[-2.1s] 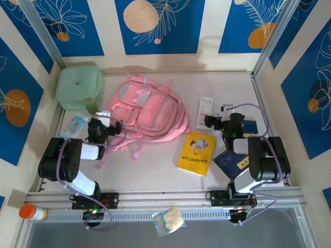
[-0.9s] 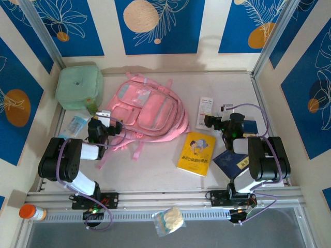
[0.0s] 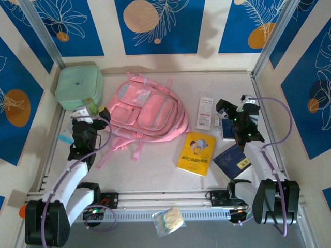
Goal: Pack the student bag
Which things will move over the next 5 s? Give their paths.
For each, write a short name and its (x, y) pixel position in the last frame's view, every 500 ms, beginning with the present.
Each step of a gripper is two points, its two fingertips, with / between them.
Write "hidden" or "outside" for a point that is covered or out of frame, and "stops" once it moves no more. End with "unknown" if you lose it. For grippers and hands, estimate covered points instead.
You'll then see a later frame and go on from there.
pink backpack: (146, 110) (146, 110) (146, 110) (146, 110) (143, 108) (155, 109) (161, 117) (161, 116) (160, 116) (155, 107) (156, 107)
robot's left gripper: (84, 114)/(102, 108) (99, 132)/(112, 122) (117, 146)/(130, 136) (128, 148)/(141, 139) (133, 136)/(145, 127) (125, 110)/(137, 102) (116, 115)/(129, 107) (149, 138)/(163, 136) (162, 150)/(177, 149) (137, 134)/(152, 128) (122, 123)/(138, 119)
robot's right gripper: (223, 102)/(238, 109) (197, 117)/(210, 125) (170, 117)/(186, 123) (178, 116)/(188, 119) (181, 116)/(181, 117) (154, 134)/(155, 134) (149, 131)/(160, 132) (191, 118)/(200, 122) (192, 117)/(196, 119) (182, 115)/(183, 115) (168, 129)/(169, 130)

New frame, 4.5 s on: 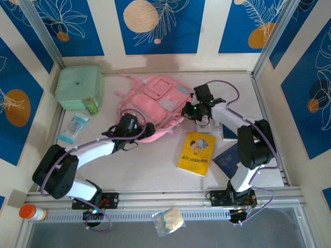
pink backpack: (155, 107) (156, 107) (157, 107) (156, 107) (155, 106) (155, 107) (155, 107) (154, 107) (154, 107) (153, 107) (145, 110)
robot's left gripper: (137, 134)/(152, 129) (122, 123)/(138, 119) (119, 126)/(134, 122) (136, 139)/(150, 139) (146, 139)/(156, 142) (151, 136)/(159, 141) (155, 132)/(161, 135) (159, 131)/(160, 132) (157, 131)/(157, 131) (147, 134)/(147, 134) (152, 141)/(152, 141)
robot's right gripper: (183, 115)/(183, 115) (169, 129)/(169, 129) (166, 136)/(175, 143) (167, 135)/(170, 137) (166, 131)/(167, 131) (166, 127)/(166, 127) (166, 126)/(167, 126) (167, 125)/(167, 126) (168, 124)/(168, 125) (175, 119)/(175, 119) (173, 111)/(174, 112)

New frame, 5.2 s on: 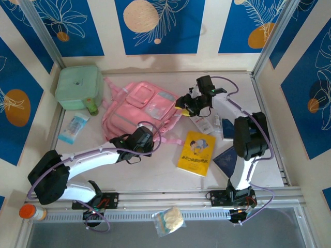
pink backpack: (141, 112) (141, 113) (140, 112) (145, 111) (146, 112) stops
robot's left gripper: (150, 145)/(150, 146) (150, 146)/(150, 146) (152, 144)/(152, 144) (149, 142)/(149, 142) (149, 144)/(149, 144) (149, 145)/(149, 145) (142, 142)/(142, 142) (135, 145)/(135, 145) (138, 144)/(138, 144) (137, 143)/(137, 143) (130, 139)/(130, 139)
robot's right gripper: (175, 108)/(181, 113) (162, 136)/(169, 142) (157, 131)/(160, 132) (168, 121)/(168, 121) (168, 116)/(176, 120) (157, 132)/(165, 139) (163, 129)/(163, 129) (172, 117)/(179, 121) (157, 134)/(170, 146) (154, 138)/(159, 142) (164, 137)/(164, 137)

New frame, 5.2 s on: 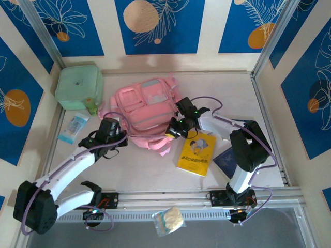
yellow book: (197, 153) (197, 153) (197, 153) (197, 153) (197, 153) (197, 153) (194, 152) (190, 151) stops
robot's left gripper: (124, 137)/(124, 137) (117, 133)/(117, 133) (116, 129)/(116, 129) (117, 128)/(125, 126) (147, 147)/(157, 147) (171, 152)/(178, 153) (175, 152)/(181, 152) stops
robot's right gripper: (168, 135)/(168, 135) (168, 134)/(168, 134) (161, 141)/(161, 142) (162, 134)/(176, 136) (196, 142)/(211, 149) (202, 147)/(215, 156) (197, 146)/(210, 154) (194, 146)/(207, 154) (193, 148)/(205, 156) (193, 146)/(205, 154) (195, 147)/(202, 152)

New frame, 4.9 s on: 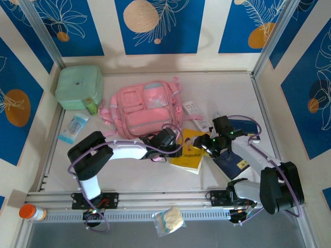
yellow book: (189, 150) (189, 149) (190, 142) (191, 135) (180, 122) (174, 115) (172, 112) (172, 110) (171, 108) (171, 110) (176, 113)
robot's left gripper: (175, 152)/(181, 152) (175, 152)/(181, 152) (174, 150)/(181, 151) (159, 130)/(170, 130) (158, 122)/(166, 120) (162, 119)/(166, 117) (163, 118)/(164, 118) (166, 112)/(166, 112) (164, 112)/(165, 112) (162, 114)/(163, 113) (150, 119)/(159, 120)
robot's right gripper: (195, 147)/(203, 152) (197, 148)/(200, 150) (199, 150)/(200, 151) (201, 139)/(202, 139) (190, 122)/(190, 122) (185, 117)/(185, 117) (182, 116)/(184, 118) (180, 115)/(187, 123) (177, 116)/(180, 122) (179, 121)/(179, 122) (183, 123)/(184, 124)

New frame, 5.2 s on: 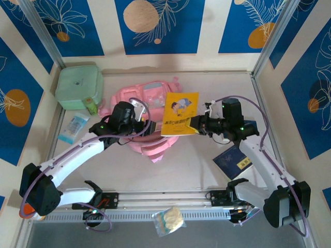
yellow book: (180, 115) (193, 114) (198, 116) (198, 117) (200, 119) (182, 127) (161, 123) (153, 117) (150, 115) (147, 113) (147, 113)
robot's left gripper: (144, 120)/(155, 124) (145, 122)/(155, 131) (148, 125)/(156, 135) (155, 122)/(155, 123) (155, 116)/(155, 117) (149, 104)/(149, 104) (147, 100)/(148, 100) (145, 99)/(145, 99) (145, 99)/(146, 99) (145, 98)/(146, 98) (147, 104)/(148, 104)
robot's right gripper: (187, 124)/(188, 125) (199, 124)/(199, 125) (202, 125)/(202, 126) (202, 125)/(202, 127) (204, 127)/(205, 129) (192, 133)/(193, 134) (164, 129)/(165, 129) (155, 122)/(161, 125) (160, 133)/(162, 134) (165, 121)/(165, 121) (173, 120)/(175, 120)

